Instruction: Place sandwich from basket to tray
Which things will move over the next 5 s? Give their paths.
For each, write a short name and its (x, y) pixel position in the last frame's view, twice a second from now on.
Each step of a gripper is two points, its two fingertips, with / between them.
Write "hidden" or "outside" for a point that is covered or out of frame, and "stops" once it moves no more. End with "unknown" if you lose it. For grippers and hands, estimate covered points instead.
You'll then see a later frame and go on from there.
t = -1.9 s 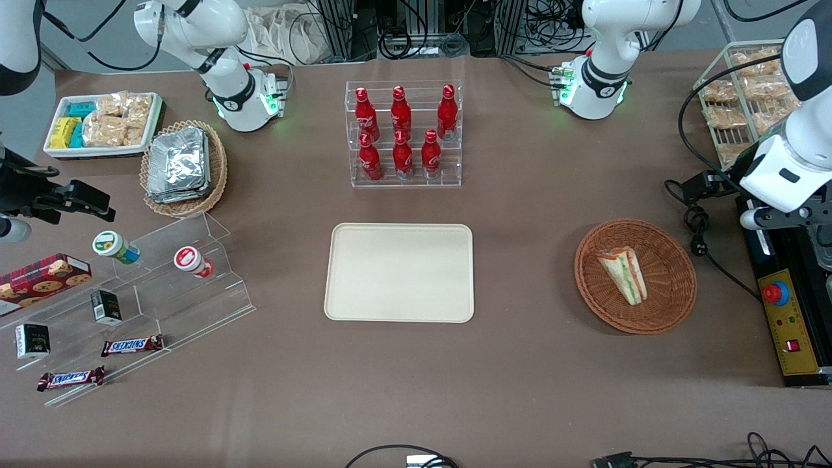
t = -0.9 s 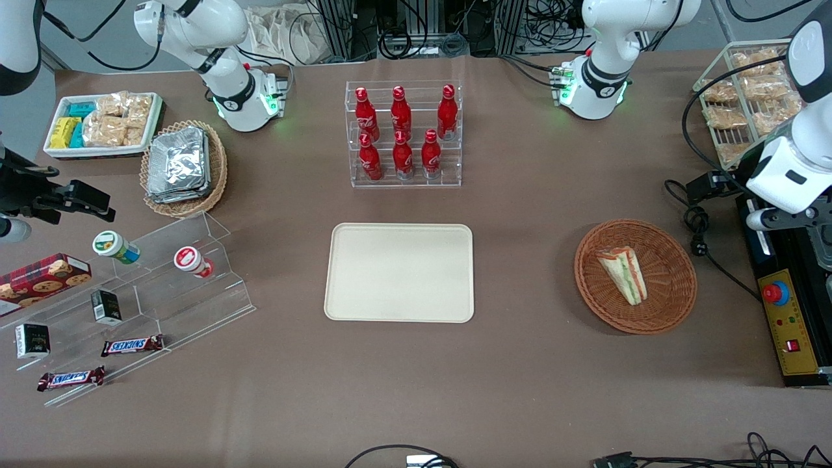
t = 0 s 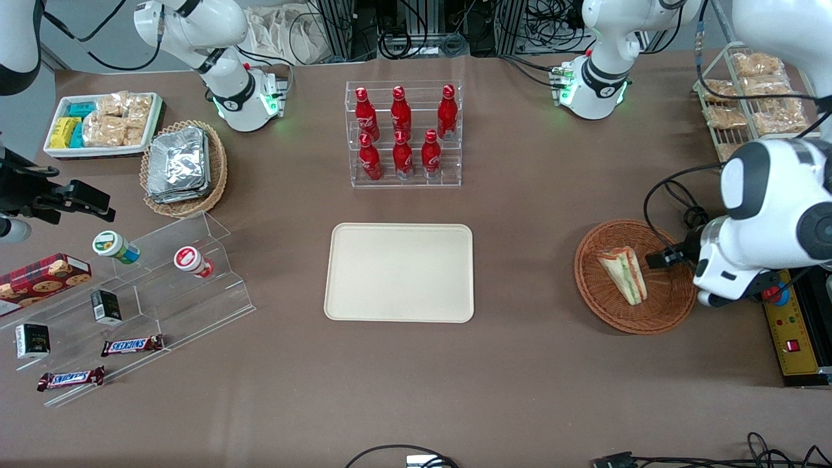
triangular sandwich: (624, 274) (624, 274) (624, 274) (624, 274) (626, 273) (627, 270) (590, 266) (522, 266) (478, 268) (453, 270) (449, 270)
gripper: (651, 258)/(690, 242) (635, 281)/(669, 265) (613, 283)/(644, 267) (605, 276)/(635, 261) (613, 268)/(625, 262) (628, 263)/(636, 259) (582, 253)/(591, 251) (513, 241)/(522, 242) (474, 246)/(483, 247) (453, 253)/(462, 254) (445, 257)/(454, 258)

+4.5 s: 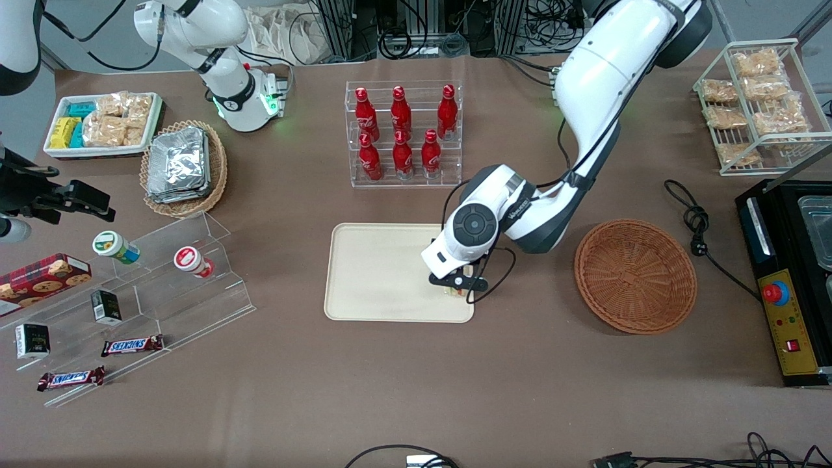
gripper: (453, 254)/(461, 255) (445, 257)/(453, 258) (435, 258)/(463, 261) (459, 275)/(498, 275) (555, 245)/(601, 238) (665, 227)/(716, 217) (706, 208)/(759, 200) (704, 206)/(757, 199) (707, 201)/(761, 193) (696, 196)/(749, 190) (680, 200)/(731, 196)

